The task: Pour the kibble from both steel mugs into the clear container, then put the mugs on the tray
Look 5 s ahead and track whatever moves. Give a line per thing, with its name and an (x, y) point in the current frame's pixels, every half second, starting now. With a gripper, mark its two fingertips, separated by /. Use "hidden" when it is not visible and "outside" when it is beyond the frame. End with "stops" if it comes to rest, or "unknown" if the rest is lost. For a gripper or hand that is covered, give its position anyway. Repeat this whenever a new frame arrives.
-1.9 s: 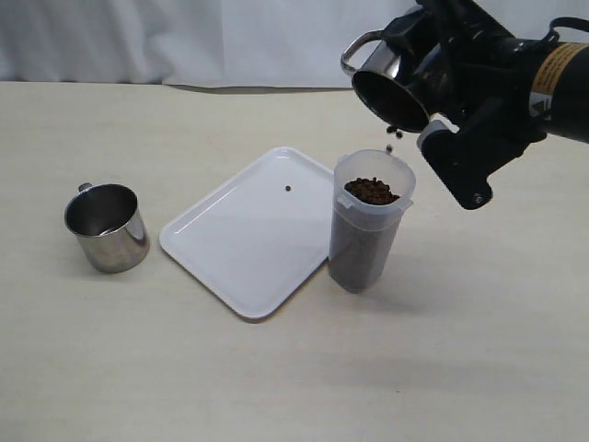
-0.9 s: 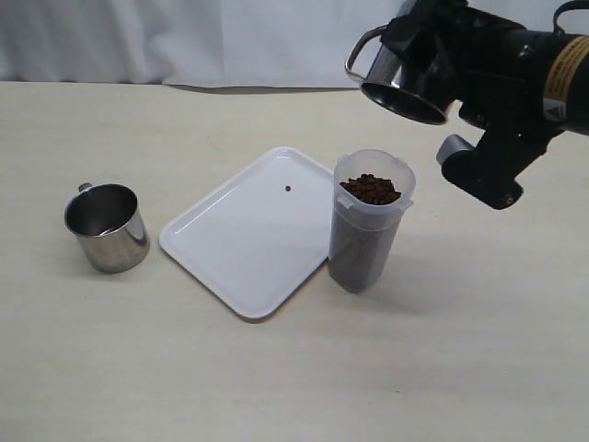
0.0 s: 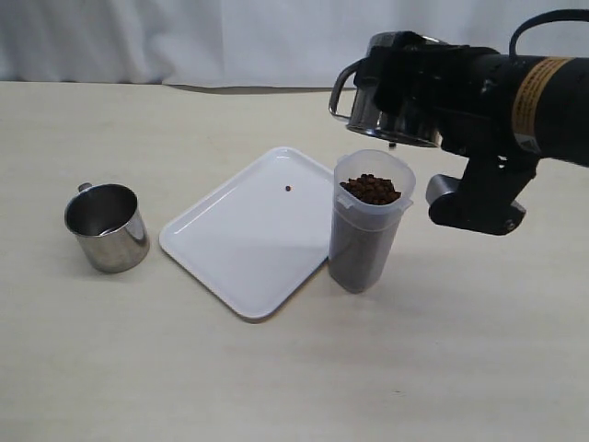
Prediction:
steel mug: (396, 95) (407, 80) (417, 65) (465, 39) (401, 74) (306, 125) (244, 164) (232, 183) (267, 87) (413, 6) (364, 63)
robot's right gripper: (417, 92)/(364, 74) (420, 95)/(369, 70) (413, 109)/(415, 35) (441, 56)/(497, 8) (414, 51)/(468, 20) (261, 122)/(309, 84) (206, 202)/(251, 169) (205, 207)/(250, 173) (231, 110)/(286, 74) outside (351, 77)/(361, 54)

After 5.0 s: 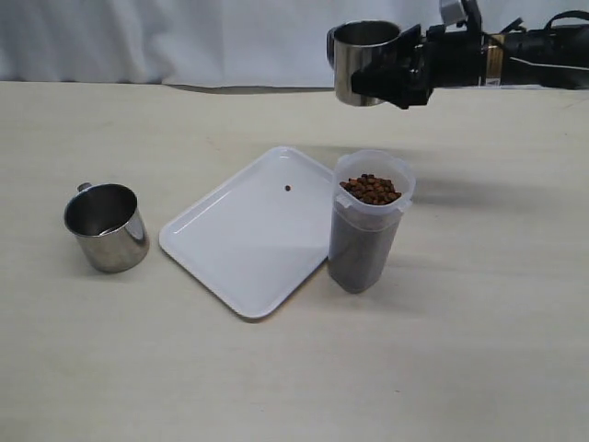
steel mug: (364, 63) (348, 99) (333, 127) (319, 144) (305, 161) (300, 168) (298, 172) stops
robot's right gripper: (351, 77)/(361, 54) (331, 128)/(338, 104) (317, 155)/(321, 127) (307, 172)/(312, 145) (304, 175)/(309, 147) (283, 189)/(288, 160) (283, 192)/(288, 159) (283, 192)/(288, 159) (284, 192)/(288, 159) (300, 176)/(304, 145) (303, 169)/(306, 138)

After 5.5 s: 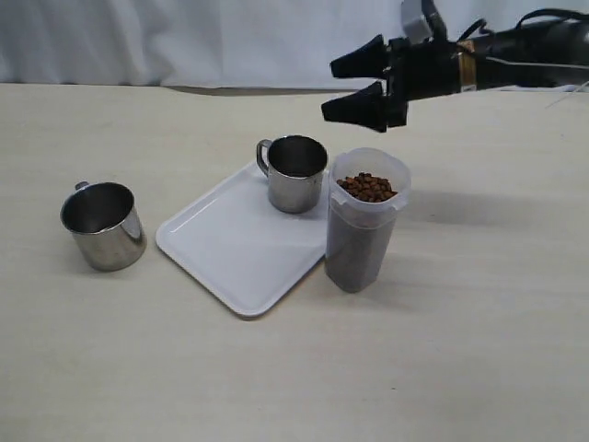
robot's right gripper: (323, 104)/(329, 71) outside outside (510, 105)/(514, 105) (554, 197)/(559, 197) outside outside outside stops

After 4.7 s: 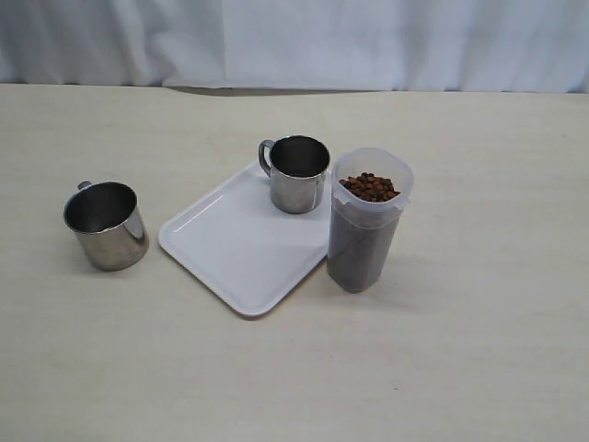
steel mug: (107, 227) (107, 227) (107, 227) (107, 227) (107, 227) (107, 226) (105, 223) (103, 218) (105, 218) (110, 220) (89, 187)
robot's left gripper: outside outside outside (25, 287)/(25, 287) (47, 273)/(56, 277) (54, 243)/(103, 262) (72, 212)/(119, 234) (78, 193)/(125, 215) (86, 186)/(131, 208) (97, 189)/(138, 212) (78, 157)/(122, 184)

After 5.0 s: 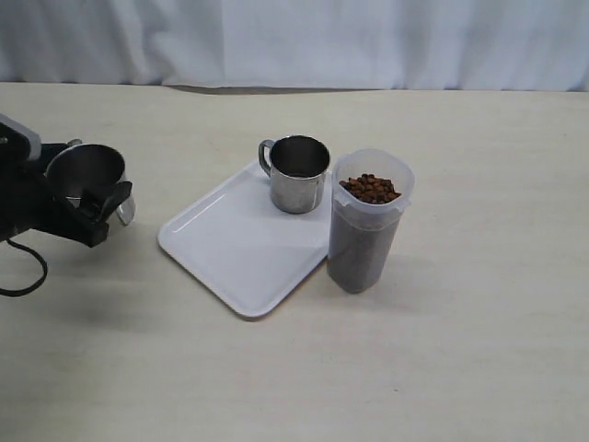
steel mug: (89, 187) (163, 197) (223, 207) (230, 218) (233, 221) (232, 221) (229, 218) stops
robot's left gripper: (78, 157)/(122, 184) (173, 150)/(210, 182) (219, 175)/(250, 206) (227, 183)/(256, 213) (229, 184)/(260, 219) (225, 183)/(256, 219) (192, 145)/(231, 180) (112, 76)/(120, 80) outside outside outside

